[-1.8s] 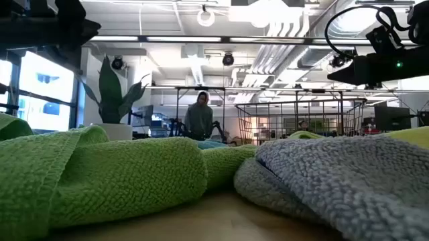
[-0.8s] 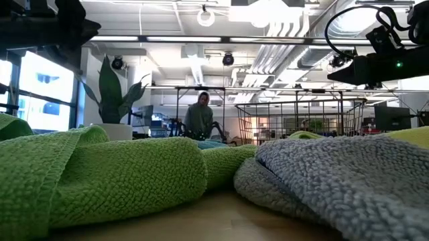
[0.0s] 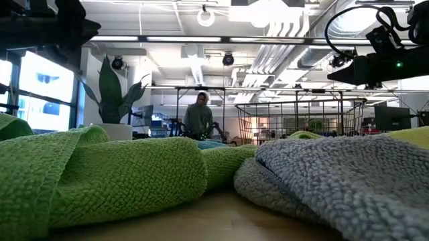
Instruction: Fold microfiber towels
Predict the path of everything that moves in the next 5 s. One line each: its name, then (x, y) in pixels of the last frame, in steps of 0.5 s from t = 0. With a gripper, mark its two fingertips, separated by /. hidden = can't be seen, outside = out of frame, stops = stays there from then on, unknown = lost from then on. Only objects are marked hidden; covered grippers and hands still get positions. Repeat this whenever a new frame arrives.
robot's left gripper: (100, 31)/(102, 26) (100, 31)/(102, 26) (100, 31)/(102, 26) (100, 31)/(102, 26) (100, 31)/(102, 26) (100, 31)/(102, 26) (100, 31)/(102, 26) (100, 31)/(102, 25) (106, 20)/(106, 14) (119, 13)/(118, 7) (146, 11)/(144, 5)
robot's right gripper: (327, 78)/(331, 77) (327, 78)/(331, 78) (327, 78)/(331, 78) (327, 78)/(331, 77) (327, 78)/(331, 78) (326, 74)/(329, 79) (325, 62)/(324, 70) (330, 58)/(326, 67) (336, 45)/(330, 55) (332, 35)/(326, 46) (320, 35)/(314, 45)

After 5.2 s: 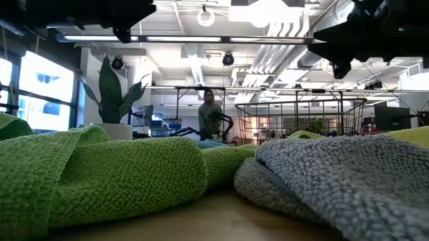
blue microfiber towel: (200, 147) (200, 147) (200, 147) (200, 147) (197, 145) (197, 139) (201, 125) (204, 109) (205, 97) (200, 95) (195, 95)
robot's left gripper: (159, 8)/(156, 1) (170, 34)/(165, 28) (143, 7)/outside outside outside outside outside (165, 27)/(166, 26) outside (192, 1)/(195, 3) (199, 3)/(207, 8)
robot's right gripper: (310, 35)/(305, 45) (286, 39)/(279, 47) (237, 88)/(231, 87) (184, 134)/(181, 127) (187, 145)/(184, 135) (188, 140)/(187, 137) (193, 102)/(193, 102) (207, 38)/(207, 38) (207, 12)/(207, 12) (201, 10)/(201, 10) (198, 5)/(198, 5)

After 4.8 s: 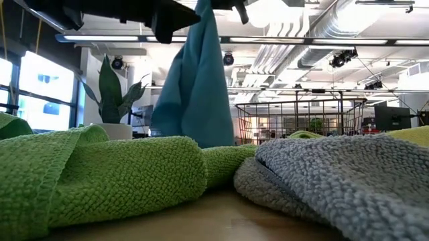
blue microfiber towel: (195, 96) (194, 94) (200, 98) (196, 96) (204, 96) (207, 94) (210, 94) (212, 90) (209, 89) stops
robot's left gripper: (197, 13)/(202, 18) outside (200, 7)/(210, 14) (192, 10)/(203, 17) (193, 7)/(205, 13) (191, 12)/(203, 17) (189, 22)/(201, 27) (184, 49)/(196, 55) (170, 84)/(182, 87) (172, 94)/(177, 96) (185, 74)/(185, 74)
robot's right gripper: (199, 7)/(199, 7) (198, 3)/(198, 3) (200, 9)/(200, 9) (200, 11)/(200, 11) (203, 15)/(203, 15) (209, 19)/(209, 19) (206, 13)/(206, 13) (208, 16)/(208, 16) (207, 16)/(207, 16) (205, 13)/(205, 13) (209, 24)/(209, 24)

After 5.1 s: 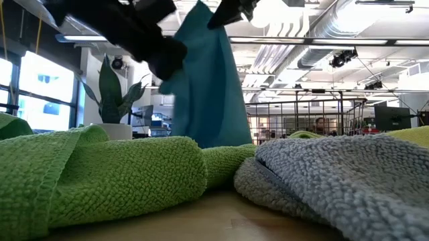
blue microfiber towel: (206, 88) (193, 92) (184, 80) (181, 91) (179, 101) (178, 102) (182, 89) (183, 80) (176, 90) (172, 100) (165, 101)
robot's left gripper: (180, 64)/(180, 64) (170, 32)/(170, 32) (160, 4)/(160, 4) outside (146, 35)/(146, 35) (138, 59)/(138, 59) (162, 2)/(162, 2) (157, 5)/(157, 5) (157, 11)/(157, 11) (116, 56)/(116, 56) (114, 39)/(114, 39)
robot's right gripper: (209, 29)/(209, 29) (214, 26)/(214, 26) (219, 10)/(219, 10) (218, 13)/(218, 13) (224, 62)/(224, 62) (229, 61)/(229, 61) (219, 33)/(219, 33) (218, 12)/(218, 12) (219, 48)/(219, 48) (240, 58)/(240, 58) (242, 66)/(242, 66)

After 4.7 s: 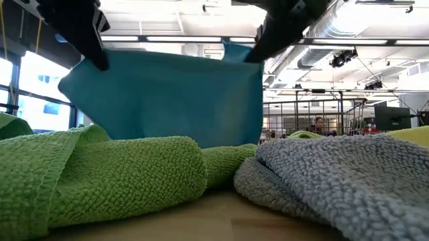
blue microfiber towel: (171, 104) (160, 99) (150, 93) (158, 112) (167, 128) (172, 137) (175, 142) (178, 150) stops
robot's left gripper: (106, 69)/(106, 69) (121, 3)/(121, 3) (100, 19)/(100, 19) (114, 71)/(114, 71) (122, 103)/(122, 103) (124, 124)/(124, 124) (132, 119)/(130, 121) (129, 125)/(127, 127) (106, 158)/(105, 160) (105, 161)/(104, 163) (99, 162)/(97, 164)
robot's right gripper: (246, 67)/(246, 67) (238, 63)/(238, 63) (251, 73)/(251, 73) (237, 80)/(237, 80) (231, 116)/(231, 116) (229, 133)/(229, 133) (229, 133)/(233, 132) (220, 126)/(224, 125) (221, 135)/(223, 131) (221, 143)/(223, 140) (219, 147)/(223, 145)

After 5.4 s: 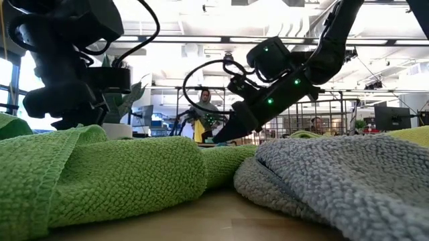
black wire basket: (297, 125) (296, 125) (302, 125) (308, 125) stops
light green microfiber towel: (306, 141) (306, 141) (306, 141) (306, 141) (306, 141) (323, 140) (391, 137) (400, 137) stops
yellow microfiber towel: (410, 141) (410, 141) (410, 141) (410, 141) (410, 141) (410, 141) (418, 141) (425, 143) stops
robot's left gripper: (99, 162)/(97, 164) (101, 162)/(98, 164) (100, 162)/(97, 164) (101, 161)/(98, 164) (127, 138)/(123, 139) (136, 126)/(132, 127) (127, 130)/(123, 132) (131, 129)/(129, 132) (99, 157)/(99, 160) (84, 159)/(82, 162) (126, 135)/(124, 137)
robot's right gripper: (213, 141)/(218, 140) (215, 146)/(219, 145) (218, 154)/(225, 152) (215, 133)/(222, 131) (241, 139)/(247, 138) (280, 163)/(284, 159) (362, 167)/(362, 165) (291, 106)/(297, 110) (229, 139)/(238, 141) (232, 160)/(240, 159) (247, 128)/(254, 131)

